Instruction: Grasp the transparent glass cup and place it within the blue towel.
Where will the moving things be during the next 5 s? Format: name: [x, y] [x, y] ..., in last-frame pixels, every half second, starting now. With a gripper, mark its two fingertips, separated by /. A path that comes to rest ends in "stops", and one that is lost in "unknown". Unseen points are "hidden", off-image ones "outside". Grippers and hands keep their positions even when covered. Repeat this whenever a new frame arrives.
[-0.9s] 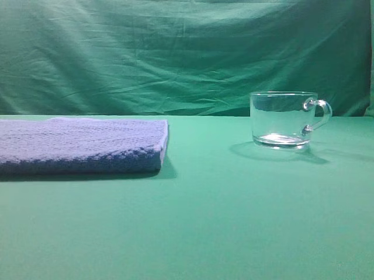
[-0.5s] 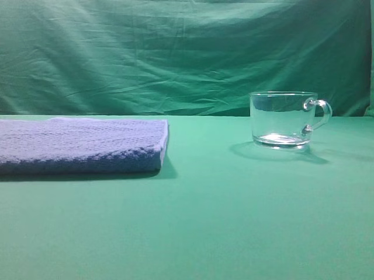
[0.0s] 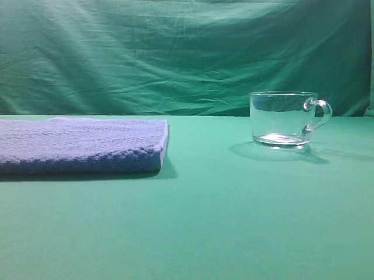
transparent glass cup: [288, 120] [288, 120] [288, 120] [288, 120] [288, 120] [288, 120] [287, 119] [287, 119] [285, 118] [261, 109] [165, 43]
black robot gripper: outside outside outside outside outside outside [343, 67]/[357, 69] [323, 100]/[339, 100] [303, 129]/[321, 128] [287, 117]/[299, 118] [191, 51]/[202, 52]

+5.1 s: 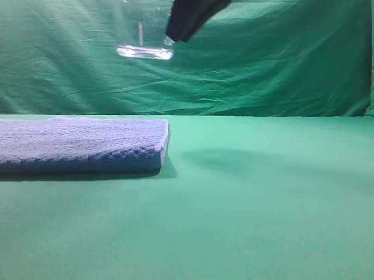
transparent glass cup: [147, 30] [25, 63] [9, 116] stops
black robot gripper: [173, 38]/[183, 39] [47, 75]/[62, 75] [29, 125]/[47, 122] [49, 46]/[64, 48] outside outside outside outside outside outside outside

